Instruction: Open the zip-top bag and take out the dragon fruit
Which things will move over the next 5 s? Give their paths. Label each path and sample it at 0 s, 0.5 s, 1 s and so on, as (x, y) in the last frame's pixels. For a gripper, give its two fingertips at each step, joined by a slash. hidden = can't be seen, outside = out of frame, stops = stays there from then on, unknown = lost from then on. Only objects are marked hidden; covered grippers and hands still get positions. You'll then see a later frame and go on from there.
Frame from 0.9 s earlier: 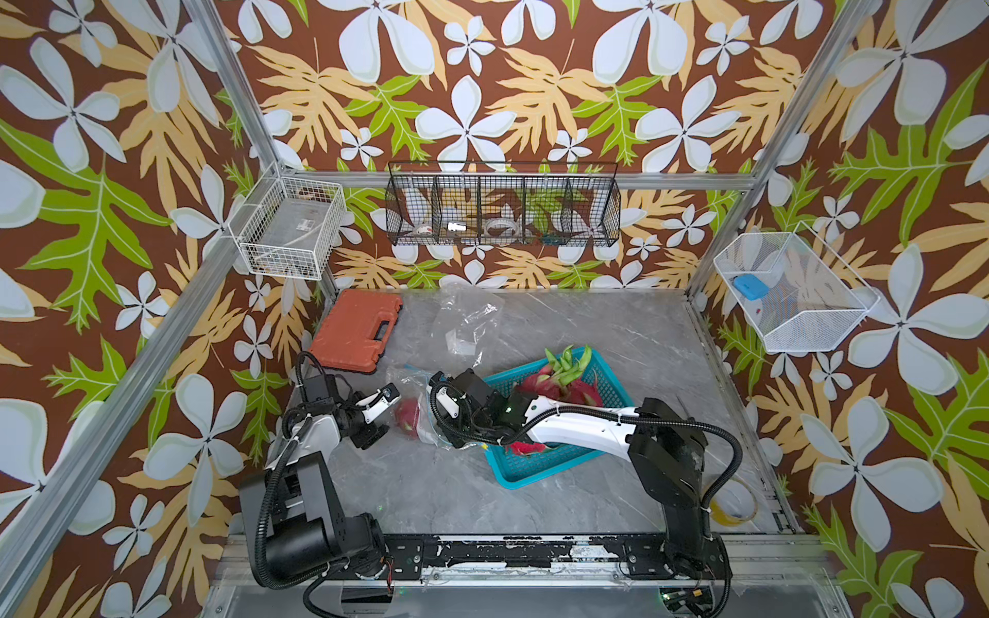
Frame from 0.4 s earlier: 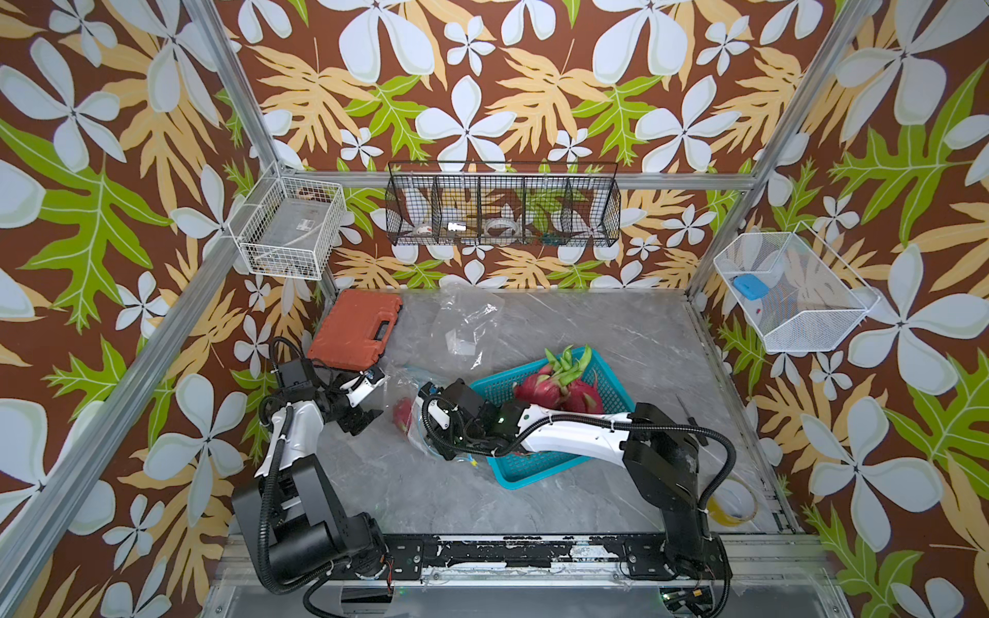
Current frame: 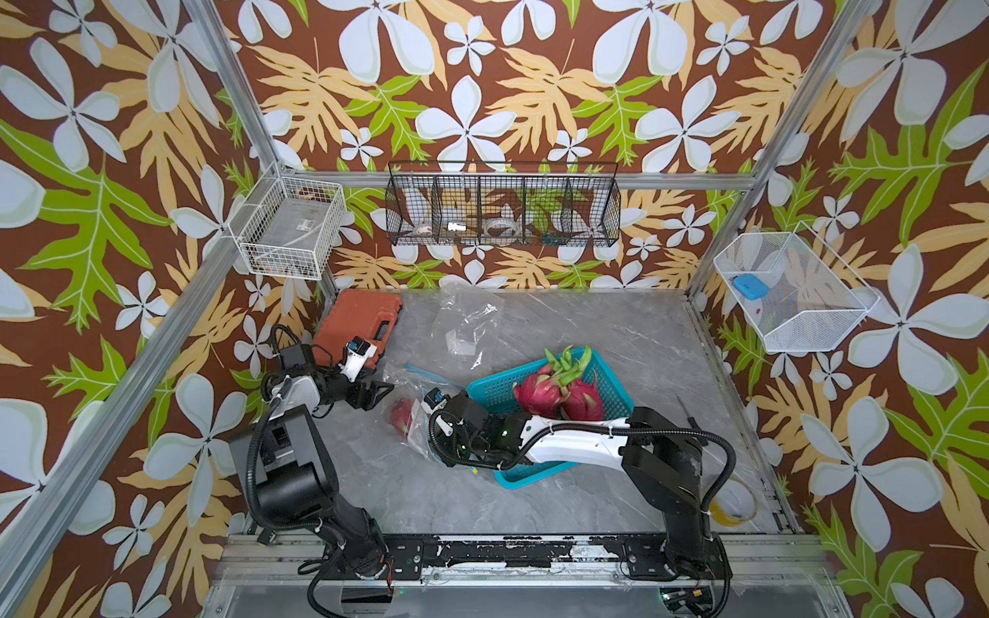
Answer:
clear zip-top bag with blue seal: (420, 413) (418, 410) (413, 408) (411, 409) (411, 409) (407, 404) (403, 400) (401, 399) (417, 392) (431, 366) (440, 347)
pink dragon fruit: (413, 419) (410, 416) (403, 413) (400, 411) (401, 411) (406, 410) (423, 400) (438, 397) (490, 370) (498, 378) (501, 391)
robot's left gripper: (372, 371)/(392, 386) (390, 380)/(396, 385) (382, 387)/(383, 388) (382, 385)/(382, 385) (382, 385)/(382, 385) (379, 384)/(380, 385) (364, 379)/(365, 380) (354, 373)/(355, 374) (375, 350)/(377, 351) (393, 301)/(405, 306) (367, 314)/(401, 329)
robot's right gripper: (428, 445)/(440, 434) (423, 442)/(437, 431) (430, 440)/(443, 430) (411, 441)/(424, 428) (416, 447)/(424, 439) (422, 438)/(423, 438) (442, 431)/(443, 430) (459, 435)/(460, 434) (508, 405)/(509, 404) (524, 417)/(525, 416) (530, 423)/(535, 419)

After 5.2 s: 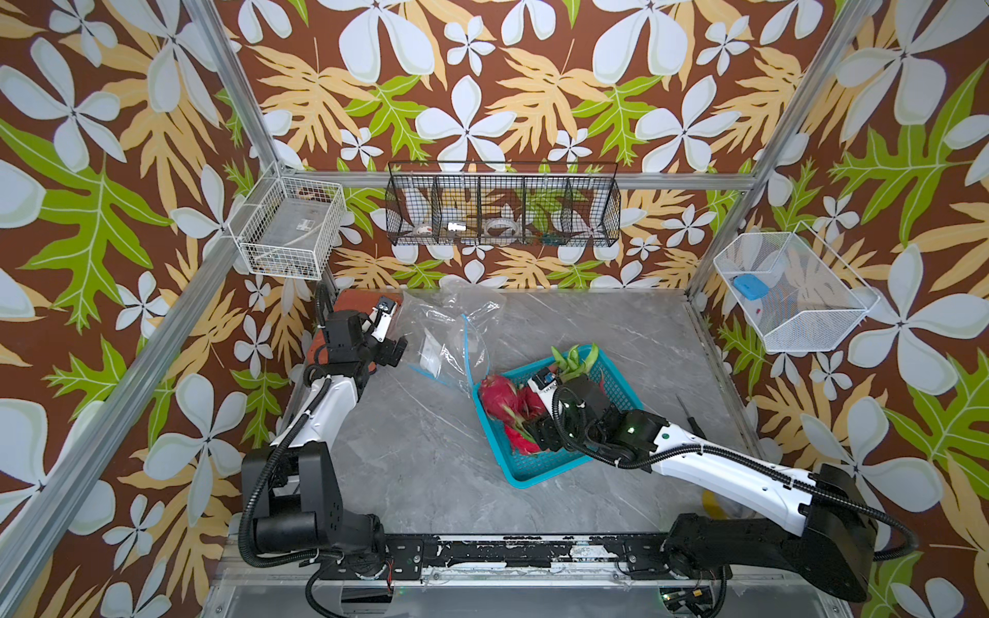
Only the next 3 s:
robot's left gripper: (365, 320)/(401, 337) (357, 361)/(396, 369) (358, 369)/(398, 371) (372, 385)/(411, 388) (376, 381)/(415, 383) (373, 373)/(412, 370) (372, 373)/(411, 371)
robot's right gripper: (524, 425)/(545, 408) (564, 352)/(605, 344) (634, 358)/(676, 365) (655, 378)/(696, 389) (641, 374)/(681, 380) stops

